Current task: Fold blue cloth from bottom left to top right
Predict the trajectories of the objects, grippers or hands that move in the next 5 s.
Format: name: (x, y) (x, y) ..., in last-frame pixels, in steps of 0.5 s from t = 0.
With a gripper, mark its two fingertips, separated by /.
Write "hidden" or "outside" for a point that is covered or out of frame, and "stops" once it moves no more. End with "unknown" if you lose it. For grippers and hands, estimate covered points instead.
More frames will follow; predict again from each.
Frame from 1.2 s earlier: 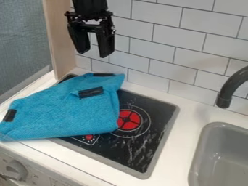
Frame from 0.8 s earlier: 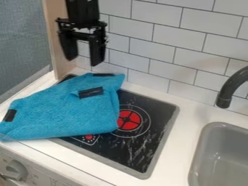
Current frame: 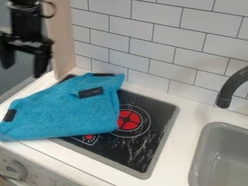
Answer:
blue cloth: (67, 109) (67, 109) (67, 109) (67, 109) (67, 109) (66, 109) (66, 108) (65, 109) (75, 108) (86, 106) (91, 105)
black robot gripper: (9, 68)/(38, 77) (0, 83)/(25, 92) (0, 94)/(24, 102) (0, 104)/(22, 112) (5, 114)/(21, 118) (11, 117)/(19, 117) (13, 116)/(17, 117) (18, 114)/(22, 116) (50, 107)/(54, 108) (82, 100)/(86, 101) (98, 95)/(108, 97)

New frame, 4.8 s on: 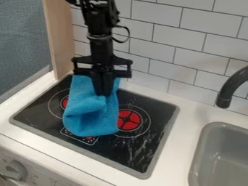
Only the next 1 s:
black robot gripper: (101, 96)/(105, 96) (95, 94)/(111, 98) (89, 93)/(116, 99)

